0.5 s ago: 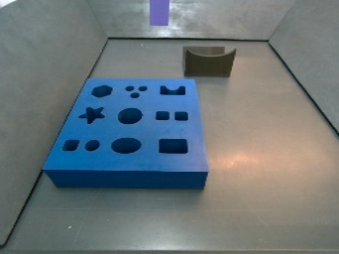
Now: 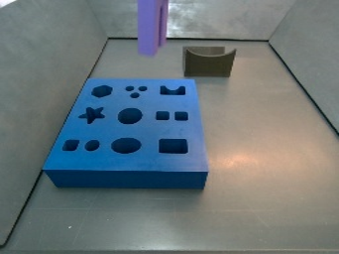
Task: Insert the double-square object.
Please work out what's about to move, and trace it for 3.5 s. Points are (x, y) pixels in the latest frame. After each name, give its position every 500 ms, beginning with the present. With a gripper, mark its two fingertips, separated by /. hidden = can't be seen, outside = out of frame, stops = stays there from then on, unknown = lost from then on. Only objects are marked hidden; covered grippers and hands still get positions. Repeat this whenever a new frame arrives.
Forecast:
purple double-square peg: (153, 21) (154, 41) (155, 60) (156, 80) (171, 90) (173, 96) (171, 104) (176, 115)
white robot gripper: outside outside outside (169, 83)/(162, 74) (182, 92)/(179, 82) (184, 95)/(182, 86) (182, 105)/(180, 95) (187, 117)/(185, 108)

